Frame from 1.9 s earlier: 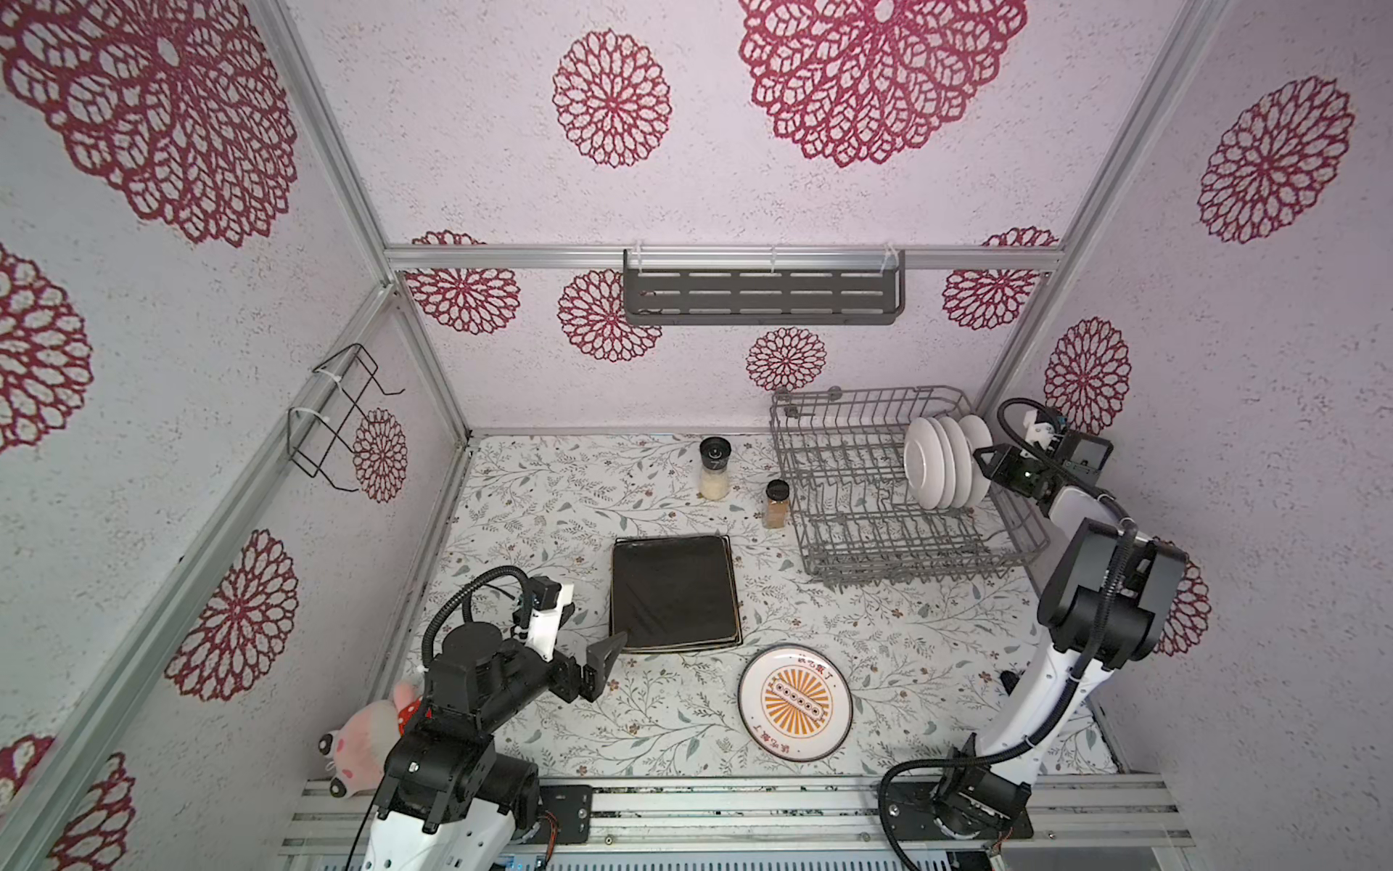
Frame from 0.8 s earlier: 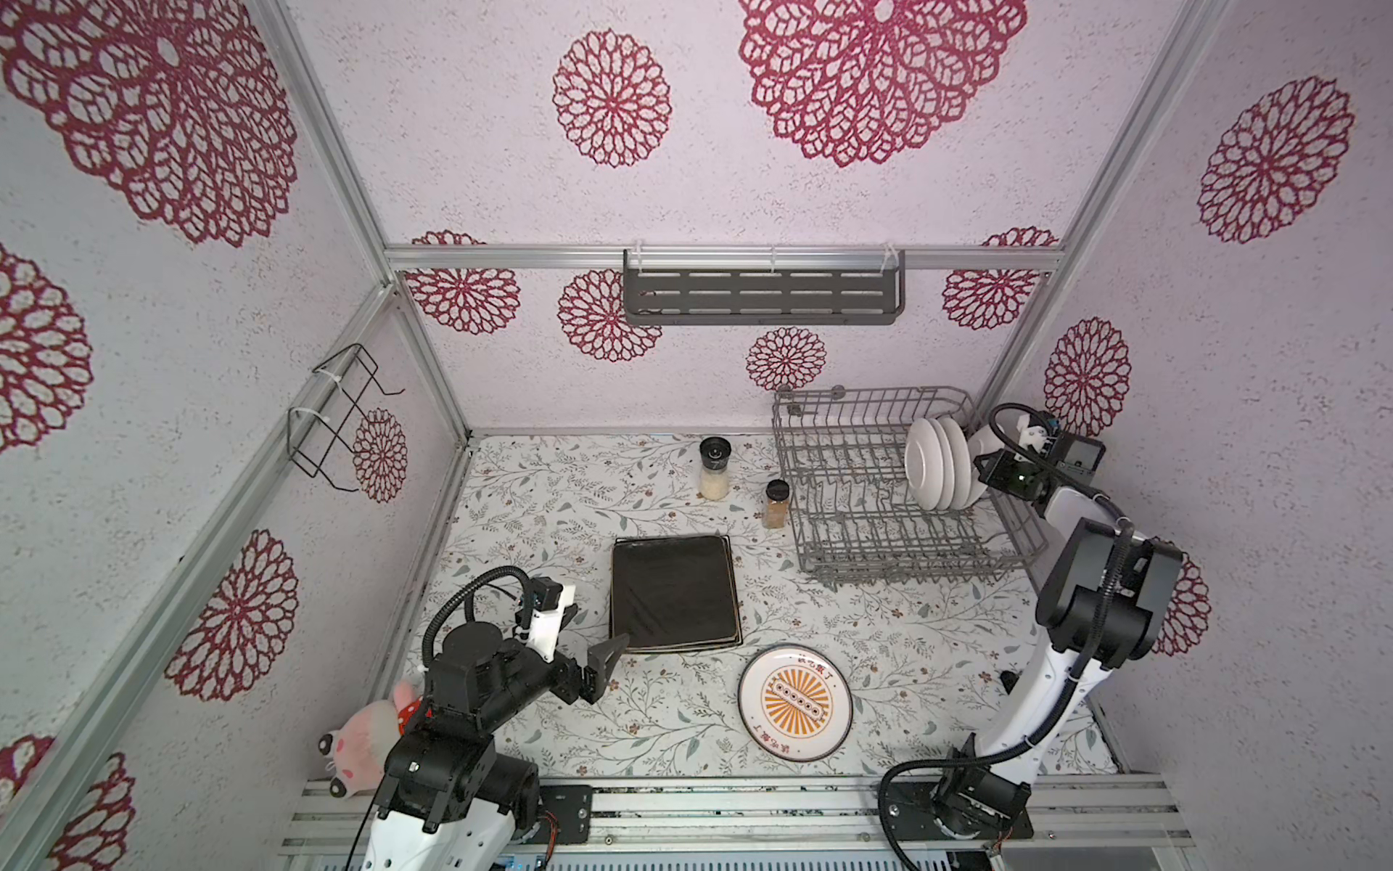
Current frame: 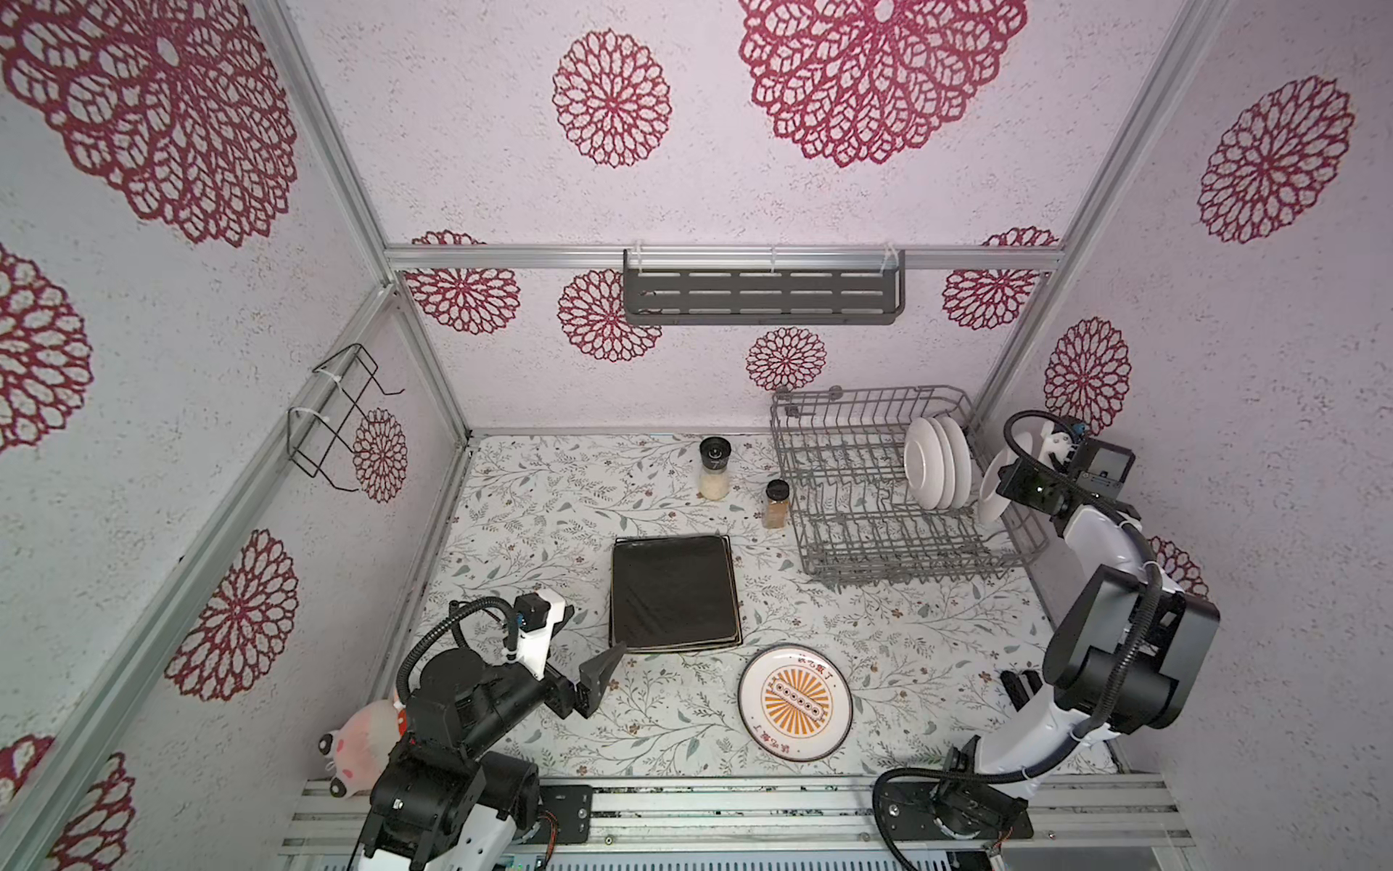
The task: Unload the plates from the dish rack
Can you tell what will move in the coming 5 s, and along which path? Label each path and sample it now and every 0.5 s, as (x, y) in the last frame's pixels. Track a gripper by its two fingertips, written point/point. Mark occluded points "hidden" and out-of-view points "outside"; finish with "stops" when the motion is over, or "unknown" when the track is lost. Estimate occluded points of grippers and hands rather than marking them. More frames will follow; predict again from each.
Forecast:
white plate with orange sunburst: (1001, 488) hidden hidden hidden (827, 605) (823, 649) (798, 681) (790, 700) stops
robot's right gripper: (1003, 470)/(1007, 472) (1017, 475)/(1022, 476) (949, 503)/(954, 503) (894, 563)/(900, 562) (821, 619)/(825, 616) (805, 672)/(809, 667) (780, 708)/(782, 704) (774, 723)/(776, 718) (778, 734)/(783, 720) (777, 746)/(786, 723) (776, 751)/(787, 718)

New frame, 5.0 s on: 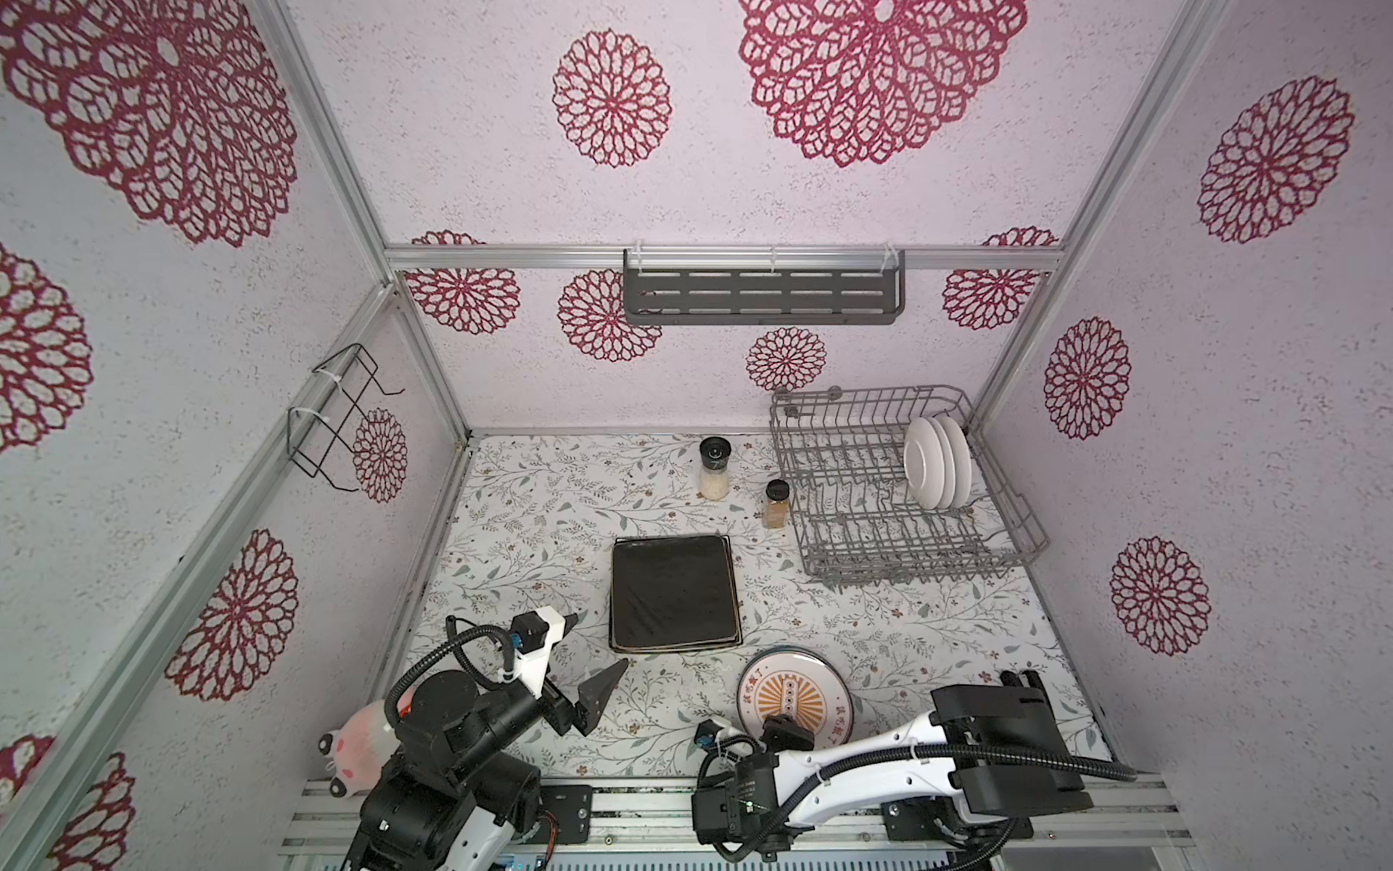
robot's right gripper: (776, 751)/(787, 718) (774, 754)/(785, 719) (773, 762)/(784, 724) (776, 766)/(788, 725) (761, 662)/(795, 633) (833, 529)/(869, 522) (934, 469)/(969, 474) (972, 462)/(1001, 475) (970, 461)/(990, 471) (965, 461)/(979, 469) (960, 456)/(970, 462)

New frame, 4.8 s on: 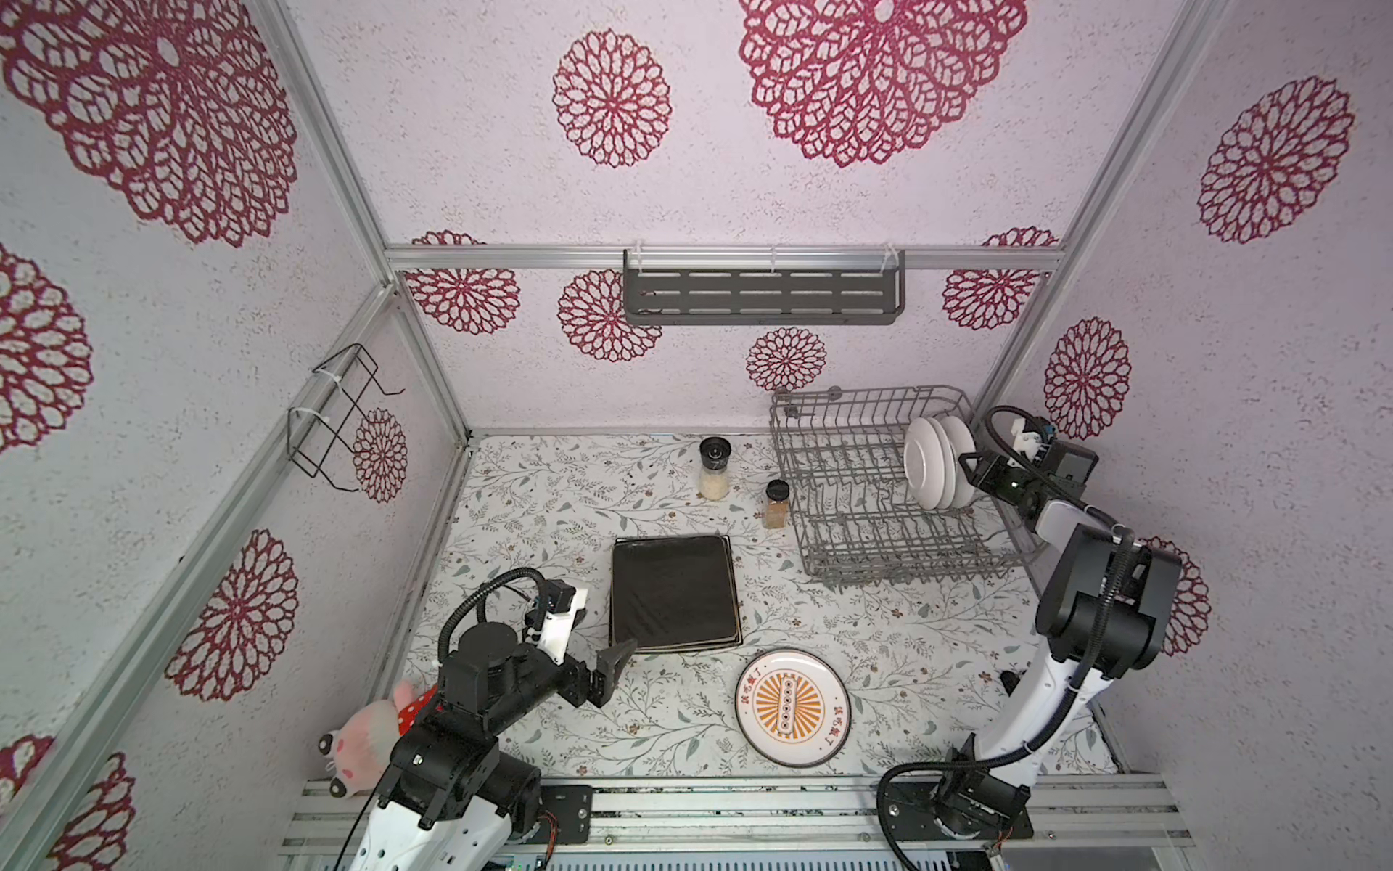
white plate with green lettered rim: (955, 462) (969, 462) (972, 463) (977, 472) (982, 486) (971, 511) (949, 543) (920, 569) (884, 588) (801, 651) (793, 672)
robot's right gripper: (962, 456)/(974, 462) (961, 458)/(967, 461) (966, 461)/(970, 463) (973, 468)/(977, 469) (988, 476)/(993, 477) (965, 494)/(970, 495) (933, 524)/(939, 524) (896, 572)/(902, 571) (863, 599)/(870, 598) (829, 636)/(834, 633) (789, 685)/(793, 680)

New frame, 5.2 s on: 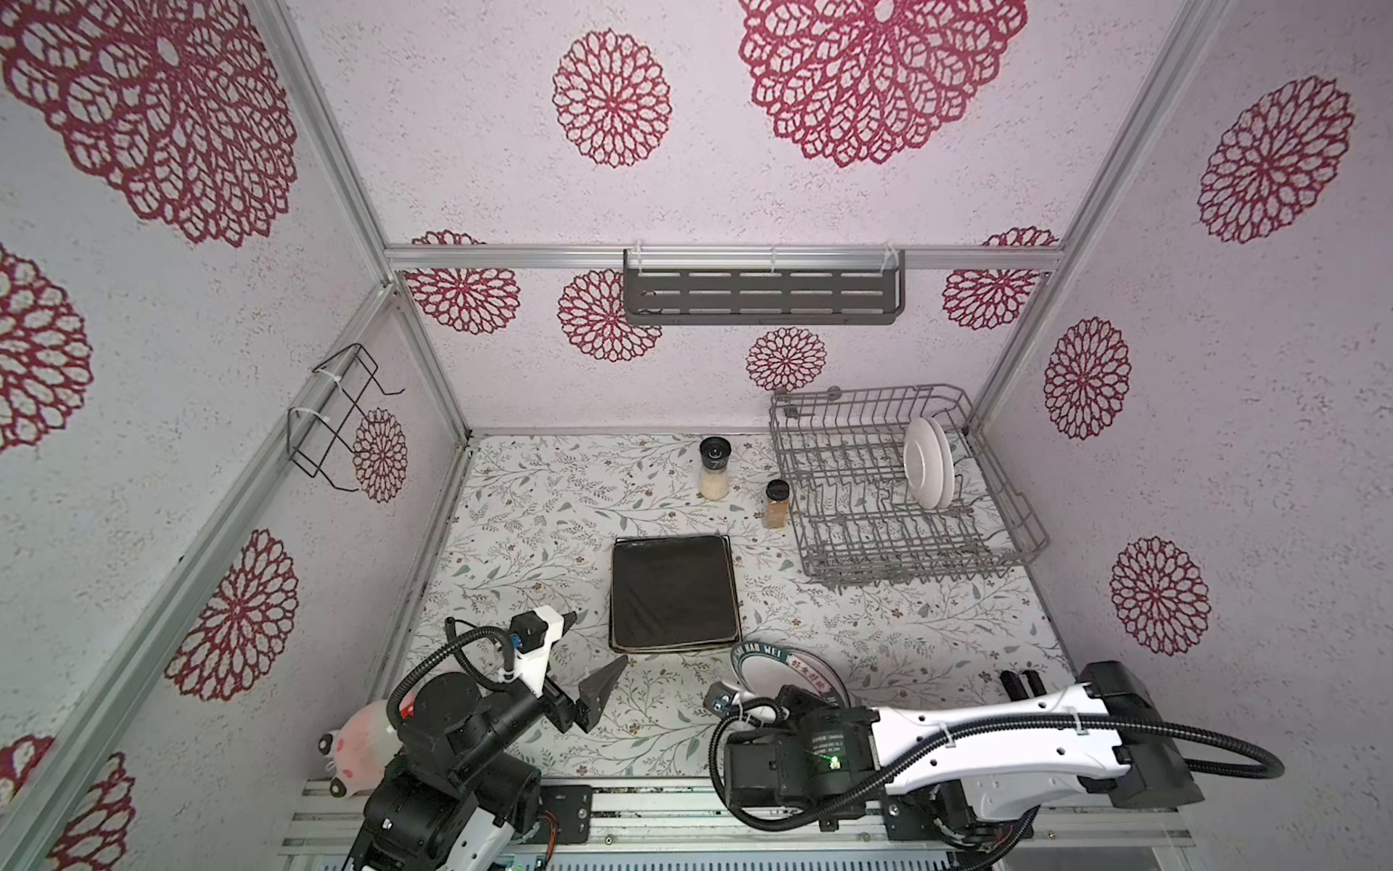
white plate with green lettered rim: (788, 686) (786, 708) (787, 716) (789, 714) stops
robot's right gripper: (779, 709)/(781, 703) (774, 735)/(776, 730) (777, 741)/(778, 735) (779, 749)/(783, 736) (778, 763)/(787, 733) (781, 770)/(793, 732) (782, 768)/(794, 730) (779, 765)/(793, 727) (779, 765)/(794, 726) (770, 755)/(792, 714) (791, 628)/(831, 603)

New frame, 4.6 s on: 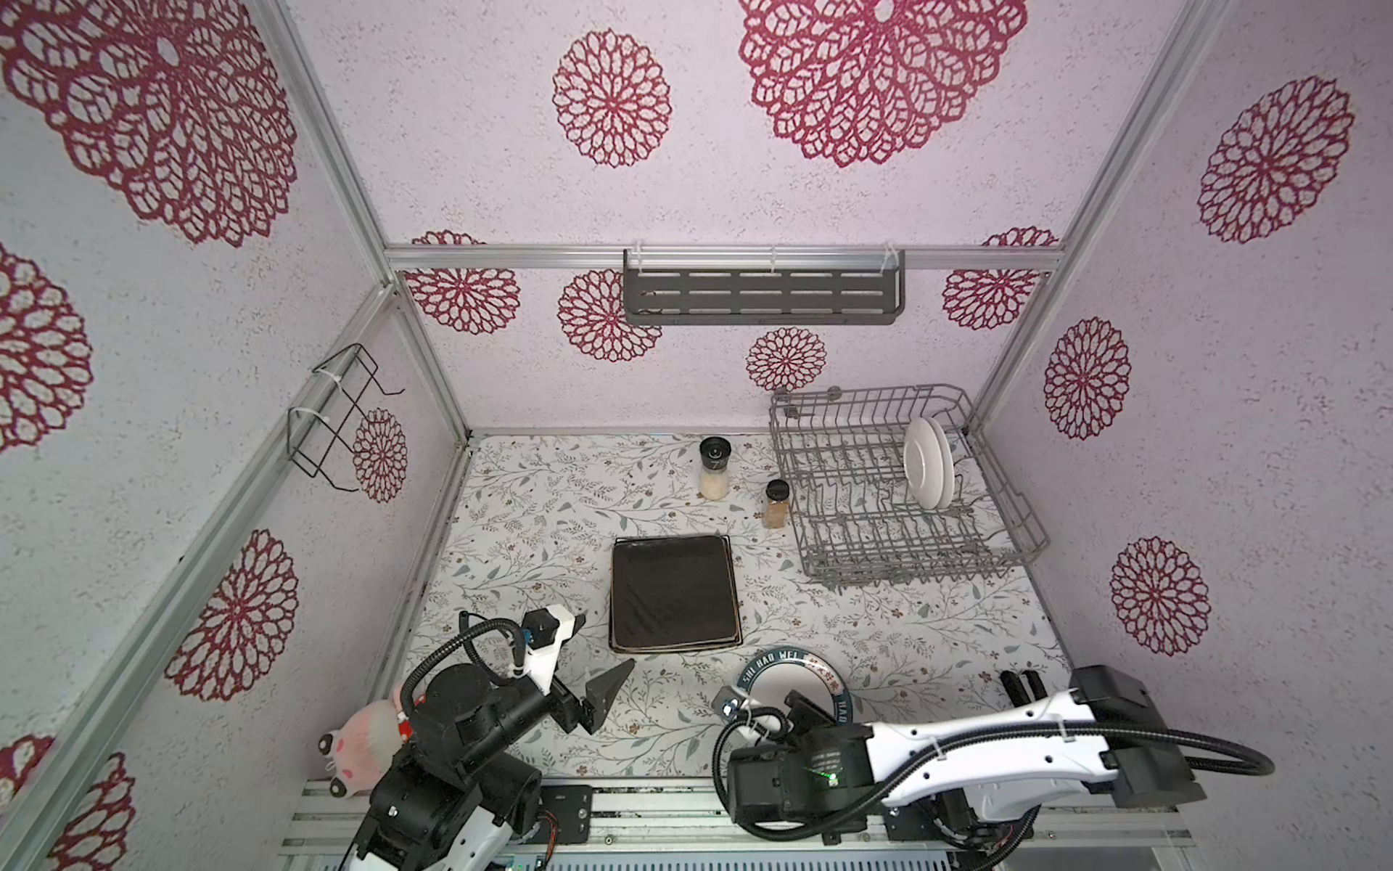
white plate with green lettered rim: (938, 462) (938, 462) (938, 462) (938, 462) (938, 461) (940, 460) (943, 459) (950, 462) (956, 464) (957, 464) (971, 468)
robot's right gripper: (765, 738)/(791, 698) (804, 601)/(846, 580) (897, 507)/(942, 508) (954, 488)/(981, 497) (952, 470)/(971, 477) (949, 459)/(963, 464) (948, 451)/(959, 455) (943, 460)/(950, 463) (946, 465)/(950, 467) (949, 468)/(953, 469) (964, 466)/(969, 467)

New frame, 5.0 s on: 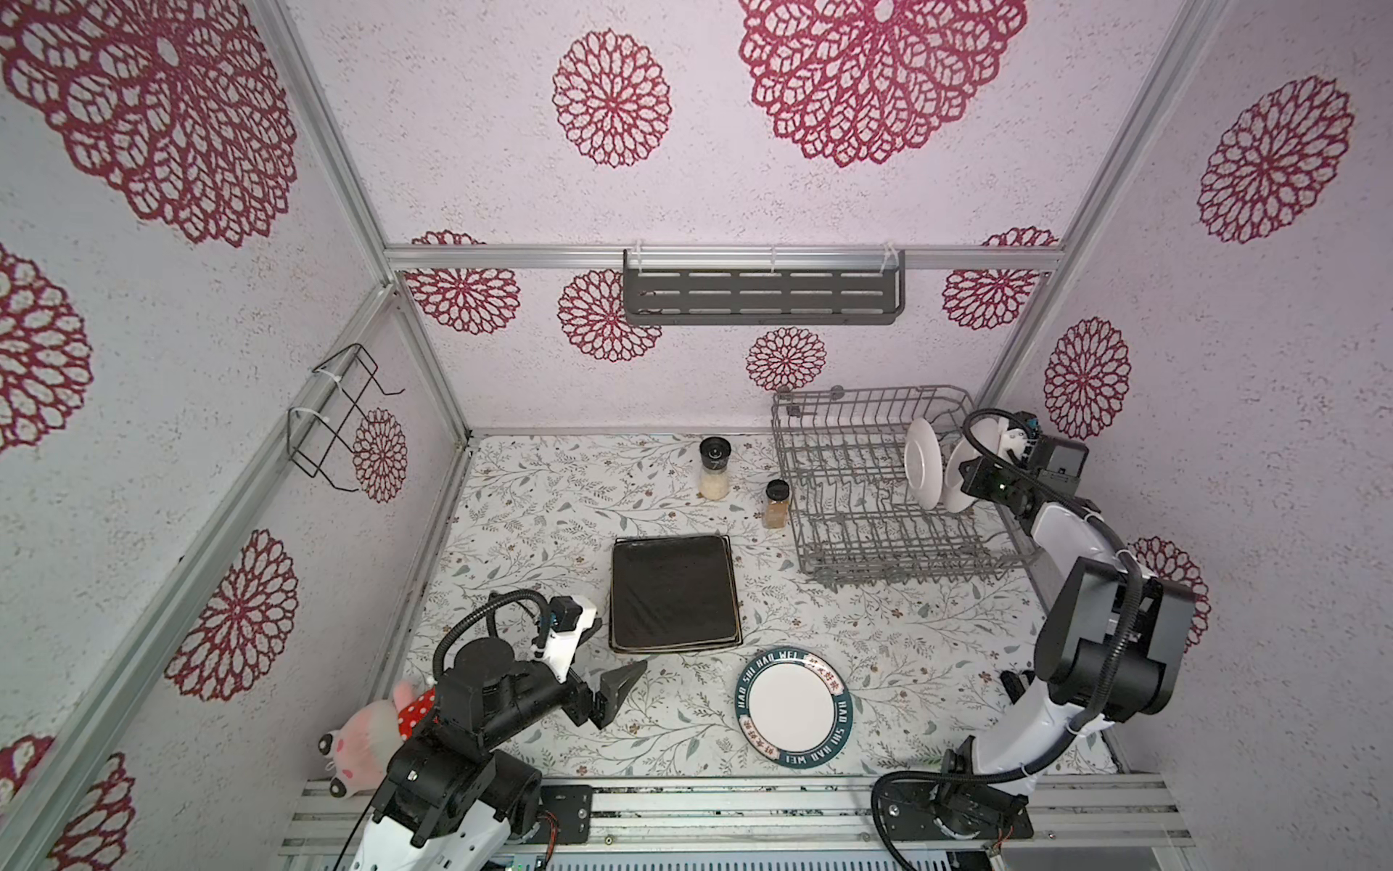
white plate with green lettered rim: (971, 468) (972, 496) (973, 524) (949, 554) (897, 587) (837, 620) (805, 651) (796, 686) (794, 695) (791, 705) (790, 708)
robot's right gripper: (964, 466)/(969, 467) (982, 490)/(988, 492) (967, 520)/(974, 521) (932, 578)/(939, 578) (860, 603)/(867, 602) (822, 641)/(829, 638) (801, 678)/(806, 673) (785, 718)/(789, 713) (781, 731)/(785, 725) (781, 737)/(786, 728) (780, 754)/(793, 731)

